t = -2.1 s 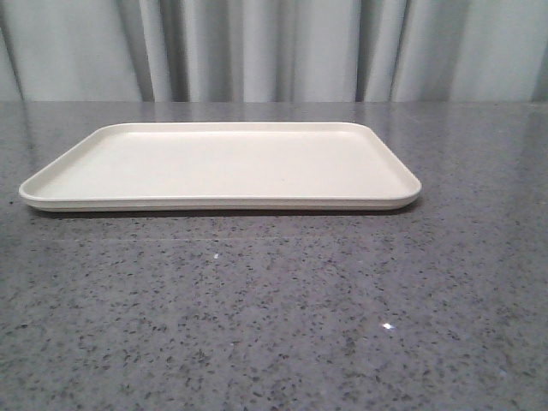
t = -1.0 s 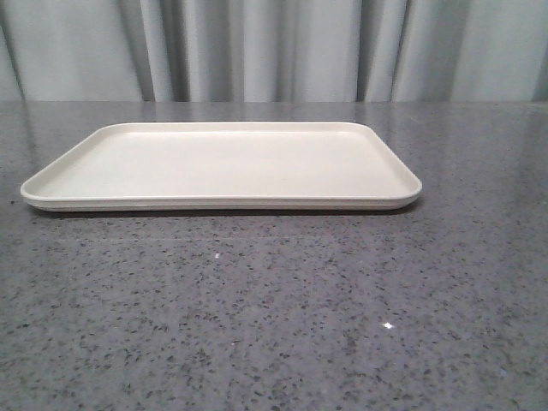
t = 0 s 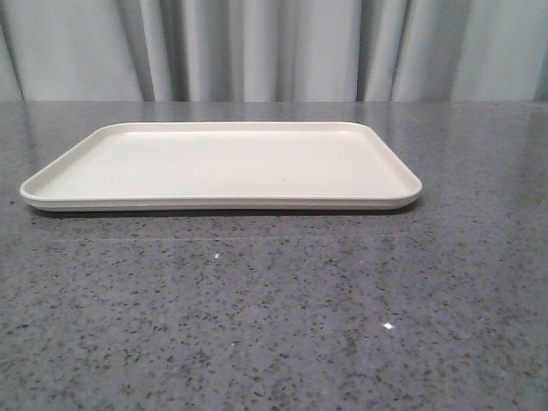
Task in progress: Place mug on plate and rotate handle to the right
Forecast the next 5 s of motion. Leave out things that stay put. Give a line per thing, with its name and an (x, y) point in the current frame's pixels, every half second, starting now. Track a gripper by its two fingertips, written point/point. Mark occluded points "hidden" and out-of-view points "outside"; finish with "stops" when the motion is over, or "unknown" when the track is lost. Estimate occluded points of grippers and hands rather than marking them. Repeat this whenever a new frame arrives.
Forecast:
white smiley mug with black handle: hidden hidden hidden hidden hidden hidden hidden hidden (166, 25) (191, 62) (216, 99)

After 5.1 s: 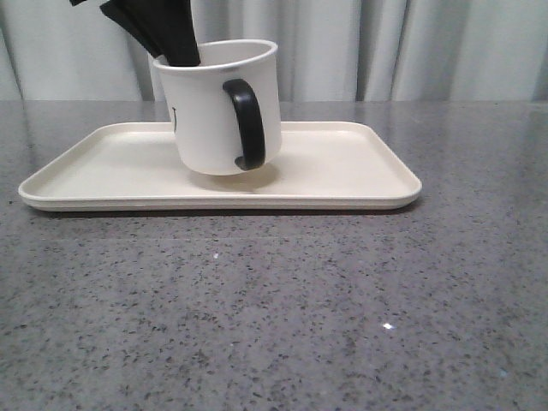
white smiley mug with black handle: (222, 107) (221, 111) (222, 114) (225, 115) (225, 124) stops

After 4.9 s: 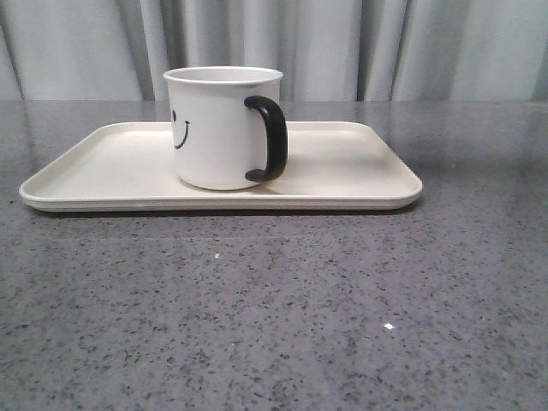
white smiley mug with black handle: (225, 128) (225, 128) (225, 128) (225, 128) (231, 127) (234, 80) (235, 15) (242, 31) (249, 56) (256, 80) (255, 99)
right black gripper: outside (255, 21)/(317, 35) (247, 46)/(308, 58) (236, 84)/(296, 94) (253, 95)/(282, 100) outside outside outside outside (245, 53)/(257, 52) (243, 73)/(255, 71)

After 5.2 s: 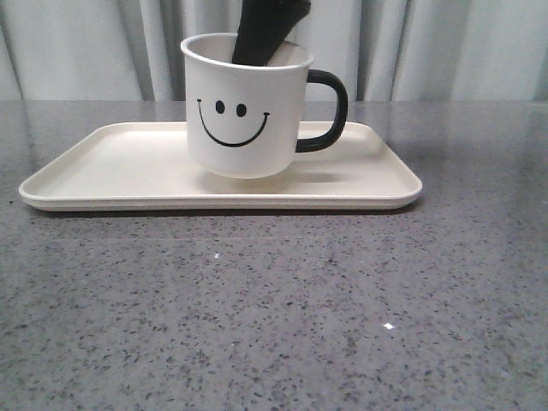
white smiley mug with black handle: (254, 105) (250, 124) (250, 126) (249, 127) (247, 127) (245, 129) stops
right black gripper: (242, 79)/(254, 77) (239, 98)/(251, 96) (239, 100)/(251, 98) (238, 100)/(250, 98) (234, 97)/(246, 96) outside outside outside outside outside outside

